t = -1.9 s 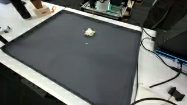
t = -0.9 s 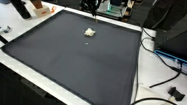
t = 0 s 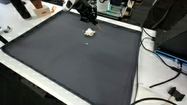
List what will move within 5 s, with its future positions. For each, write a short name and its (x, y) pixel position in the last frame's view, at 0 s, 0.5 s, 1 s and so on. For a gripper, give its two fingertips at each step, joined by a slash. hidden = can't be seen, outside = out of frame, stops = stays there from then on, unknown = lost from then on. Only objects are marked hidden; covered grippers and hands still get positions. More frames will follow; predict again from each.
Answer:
thin wooden stick: (99, 27) (99, 30) (98, 32) (98, 34) (98, 35) (98, 34) (98, 32) (96, 30) (93, 27) (90, 25) (89, 24)
gripper: (96, 25)/(97, 24) (95, 28)/(97, 27) (95, 30)/(96, 30) (94, 32)/(96, 32) (94, 33)/(96, 33) (95, 32)/(96, 32) (95, 30)/(96, 30) (94, 27)/(95, 27) (91, 24)/(93, 24) (88, 20)/(89, 21) (88, 19)/(89, 20)

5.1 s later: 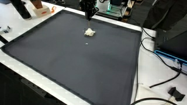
thin wooden stick: (89, 24) (89, 26) (89, 28) (89, 29) (89, 29) (89, 30) (89, 31) (89, 31) (88, 31) (88, 30) (86, 26)
gripper: (88, 19)/(89, 20) (88, 22)/(89, 23) (87, 24)/(89, 25) (88, 25)/(89, 26) (88, 26)/(89, 26) (88, 27)/(89, 27) (88, 28)/(89, 28) (87, 28)/(89, 29) (87, 28)/(88, 29) (86, 27)/(87, 27) (84, 22)/(86, 23)

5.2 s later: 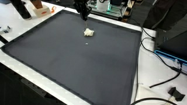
thin wooden stick: (86, 24) (86, 18) (85, 14) (85, 12) (82, 12) (78, 14) (74, 15) (75, 15) (76, 17) (78, 18) (78, 20)
gripper: (84, 20)/(85, 20) (84, 13)/(85, 14) (83, 8)/(84, 9) (83, 6)/(84, 7) (83, 6)/(84, 7) (77, 8)/(78, 9) (74, 11)/(75, 13) (76, 12)/(76, 13) (77, 13)/(77, 15) (78, 15)/(78, 17) (77, 18)/(78, 20)

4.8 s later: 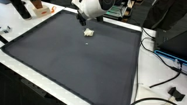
thin wooden stick: (78, 20) (78, 20) (78, 21) (78, 21) (78, 22) (79, 22) (81, 20) (84, 18) (87, 14) (89, 10) (91, 8)
gripper: (78, 17)/(78, 19) (77, 19)/(78, 20) (77, 19)/(78, 21) (77, 20)/(78, 21) (77, 20)/(79, 22) (78, 20)/(79, 21) (81, 17)/(82, 18) (83, 14)/(85, 15) (85, 9)/(87, 9) (88, 4)/(90, 5) (89, 1)/(91, 1)

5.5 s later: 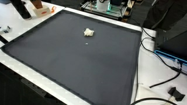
thin wooden stick: (91, 6) (102, 12) (105, 18) (104, 22) (101, 25) (99, 27) (97, 28) (94, 29) (90, 28) (88, 24) (87, 18)
gripper: (89, 2)/(91, 2) (101, 8)/(103, 8) (104, 15)/(106, 14) (101, 19)/(102, 19) (97, 22)/(99, 21) (95, 24)/(97, 24) (94, 25)/(95, 25) (91, 26)/(92, 26) (87, 25)/(88, 25) (85, 20)/(87, 19) (85, 14)/(86, 14)

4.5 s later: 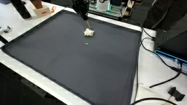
thin wooden stick: (88, 24) (87, 18) (87, 16) (87, 15) (88, 16) (89, 20) (90, 24) (90, 27) (90, 29) stops
gripper: (86, 20)/(87, 20) (85, 14)/(86, 14) (85, 11)/(87, 11) (85, 10)/(87, 11) (86, 12)/(88, 12) (87, 17)/(89, 17) (88, 21)/(90, 21) (89, 24)/(90, 24) (89, 26)/(90, 26) (89, 27)/(90, 27) (89, 28)/(91, 28)

